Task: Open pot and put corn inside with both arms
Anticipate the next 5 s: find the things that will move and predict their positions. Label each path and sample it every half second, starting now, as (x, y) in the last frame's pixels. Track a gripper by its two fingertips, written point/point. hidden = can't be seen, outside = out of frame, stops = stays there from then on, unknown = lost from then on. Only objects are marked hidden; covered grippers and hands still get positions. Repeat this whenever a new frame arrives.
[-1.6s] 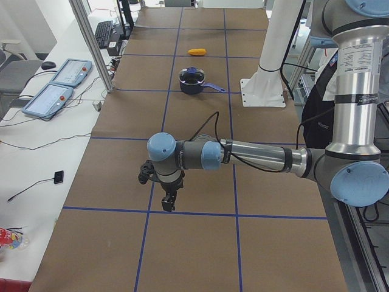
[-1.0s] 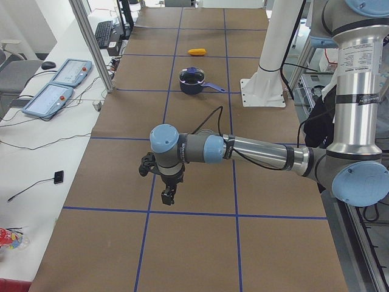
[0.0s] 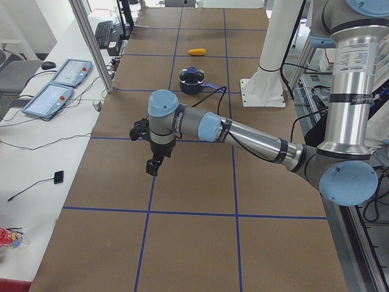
robot's left gripper: (151, 171)/(164, 154) (146, 150)/(161, 136) (158, 118)/(167, 104) (176, 91)/(179, 79) (186, 78)/(187, 67) (191, 74)/(192, 65) (193, 75)/(195, 66) (193, 76)/(194, 67) stops
robot's right gripper: (187, 5)/outside (185, 5)/outside (184, 10)/(181, 4) (184, 11)/(182, 6) stops

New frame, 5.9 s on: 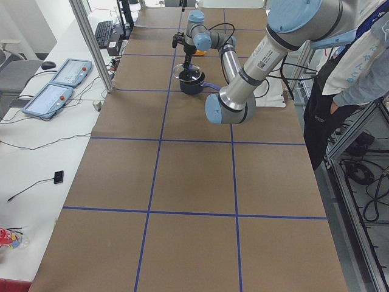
glass lid with blue knob: (187, 72) (185, 106) (184, 139) (197, 166) (200, 175) (198, 177) (194, 177) stops
robot's left gripper: (184, 76)/(186, 70) (175, 107)/(180, 99) (181, 148)/(189, 140) (196, 171)/(202, 160) (201, 176)/(206, 165) (193, 179)/(198, 168) (189, 177)/(195, 167) (188, 178)/(195, 166) (187, 175)/(196, 161) (177, 185)/(186, 170) (164, 197)/(177, 180)

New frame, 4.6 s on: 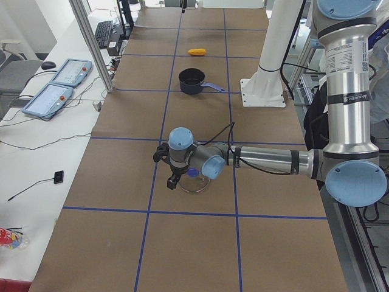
yellow corn cob: (197, 52) (197, 52) (197, 52) (197, 52) (197, 52) (196, 52) (192, 52) (187, 53) (187, 62) (191, 75) (193, 82)
robot's left gripper: (172, 187)/(183, 172) (163, 202)/(176, 185) (160, 210)/(170, 189) (159, 209)/(169, 188) (158, 208)/(169, 187) (158, 207)/(168, 186) (158, 206)/(169, 185) (160, 205)/(170, 184) (160, 206)/(170, 184) (161, 206)/(170, 185) (165, 207)/(174, 186)
robot's right gripper: (185, 15)/(183, 10) (184, 20)/(183, 15) (189, 34)/(189, 29) (196, 51)/(196, 45) (199, 55)/(198, 49) (199, 55)/(198, 52) (195, 50)/(195, 48) (186, 54)/(187, 51) (188, 69)/(189, 66) (191, 77)/(193, 74) (188, 75)/(191, 68)

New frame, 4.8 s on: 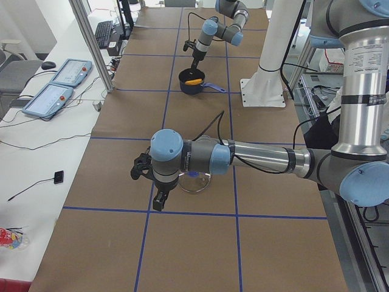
robot's left gripper: (161, 207)/(171, 185) (170, 211)/(177, 188) (180, 217)/(184, 194) (181, 218)/(186, 195) (184, 220)/(189, 197) (185, 221)/(189, 198) (184, 223)/(189, 200) stops
robot's right gripper: (191, 77)/(193, 71) (183, 68)/(186, 62) (171, 44)/(171, 37) (174, 20)/(172, 15) (190, 9)/(189, 4) (195, 6)/(194, 0) stops

